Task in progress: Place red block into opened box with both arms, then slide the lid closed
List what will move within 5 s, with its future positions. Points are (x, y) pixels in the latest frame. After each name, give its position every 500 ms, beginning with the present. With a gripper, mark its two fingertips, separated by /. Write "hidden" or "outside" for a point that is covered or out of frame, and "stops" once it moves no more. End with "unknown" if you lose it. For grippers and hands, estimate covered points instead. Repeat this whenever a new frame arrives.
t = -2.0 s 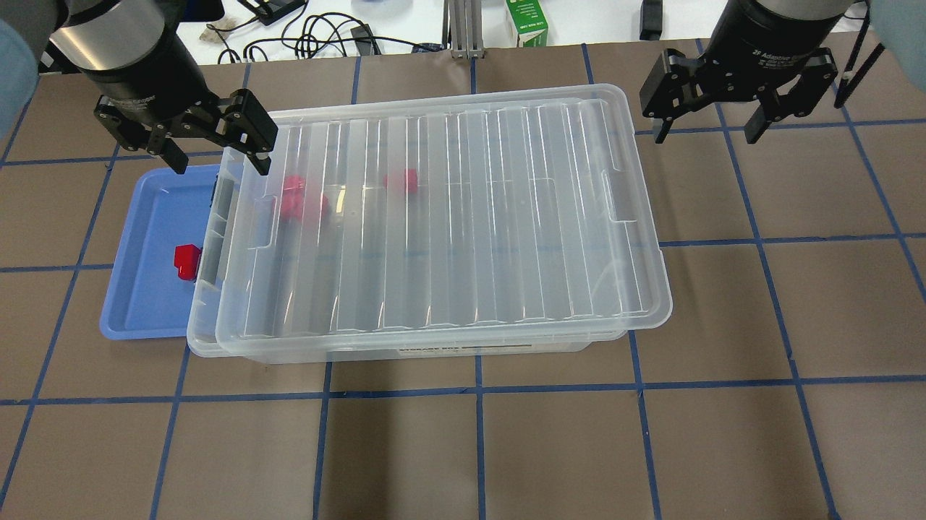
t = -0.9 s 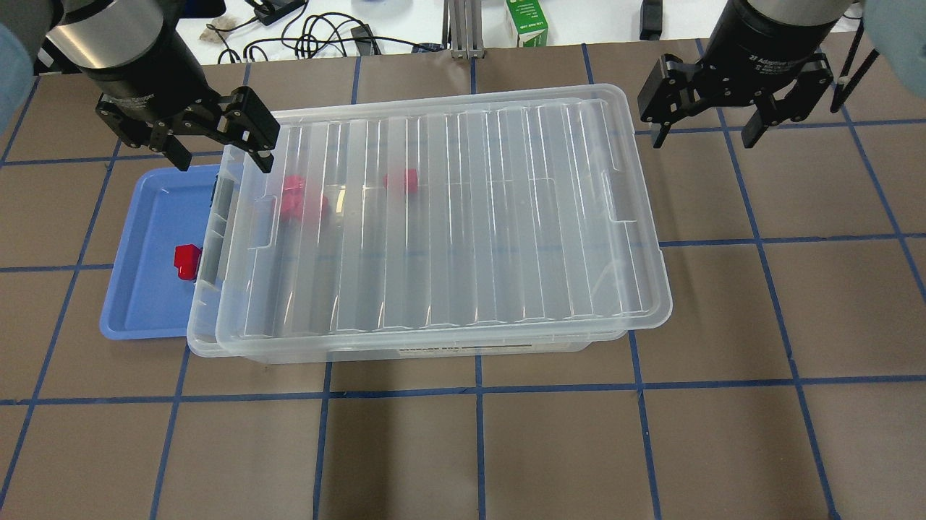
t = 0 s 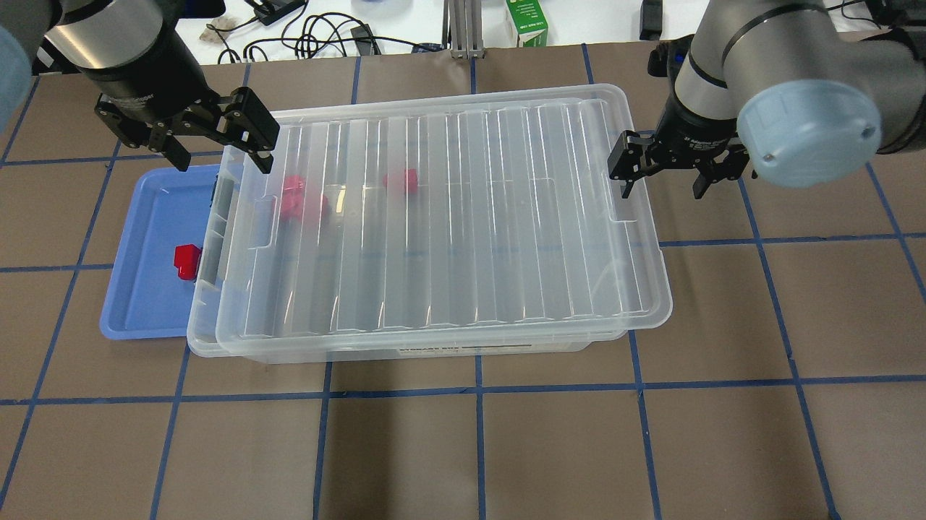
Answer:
clear plastic lid: (440, 214) (456, 213) (510, 210) (534, 208) (559, 208) (568, 208) stops
red block: (188, 261) (188, 261) (188, 261) (188, 261) (188, 261) (188, 261) (188, 261) (188, 261) (188, 261) (181, 261) (166, 249)
robot's left gripper: (191, 165)/(267, 166) (190, 164)/(266, 165) (191, 164)/(267, 165) (185, 162)/(261, 162) (134, 161)/(209, 158) (54, 187)/(122, 182) (79, 213)/(136, 209) (117, 234)/(168, 231) (147, 259)/(193, 255) (160, 262)/(197, 258) (162, 250)/(180, 249)
robot's right gripper: (625, 202)/(690, 203) (656, 208)/(722, 203) (703, 205)/(772, 196) (751, 204)/(822, 196) (768, 205)/(839, 199) (751, 178)/(824, 177) (702, 150)/(783, 154) (636, 166)/(718, 170) stops

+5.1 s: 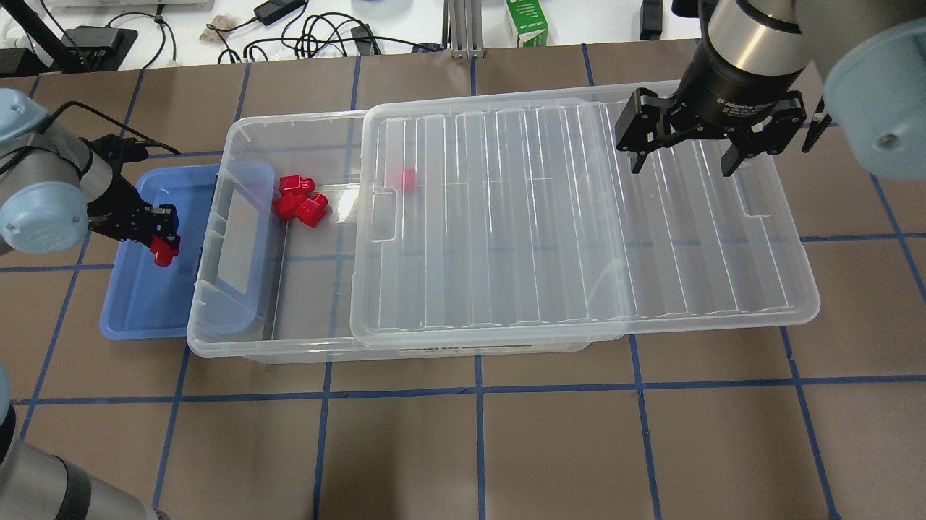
clear plastic lid: (569, 208) (569, 208) (569, 208) (569, 208) (569, 208) (569, 208) (569, 208) (569, 208) (555, 208) (490, 210) (441, 213)
red block: (164, 247) (154, 197) (240, 203) (273, 239) (292, 262) (301, 278) (310, 293) stops
robot's left gripper: (158, 247)/(177, 245) (134, 197)/(155, 195) (231, 197)/(254, 196) (269, 236)/(290, 234) (287, 260)/(308, 258) (294, 277)/(314, 275) (285, 274)/(319, 270) (254, 232)/(312, 225) (232, 174)/(304, 169) (216, 156)/(291, 157) (211, 154)/(287, 155)
robot's right gripper: (637, 165)/(720, 169) (637, 165)/(720, 169) (637, 165)/(720, 168) (660, 160)/(743, 162) (798, 150)/(882, 145) (845, 169)/(921, 163) (807, 217)/(871, 213) (798, 223)/(862, 220) (767, 223)/(830, 223) (708, 222)/(771, 225) (658, 223)/(721, 223)

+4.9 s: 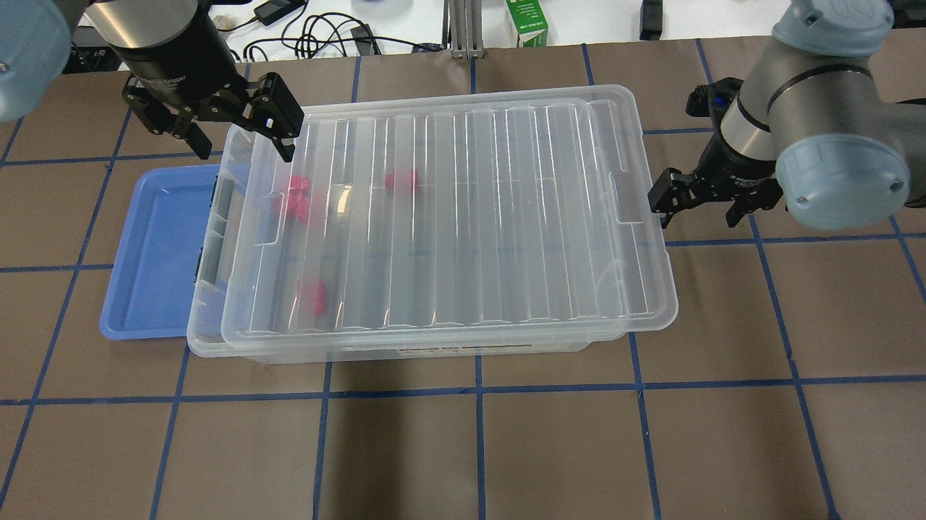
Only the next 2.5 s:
clear plastic lid: (444, 212) (428, 214) stops
robot's right gripper: (662, 223)/(725, 223) (645, 220)/(706, 219) (661, 158)/(731, 157) (632, 122)/(713, 120) (624, 124)/(706, 123) (624, 125)/(706, 124)

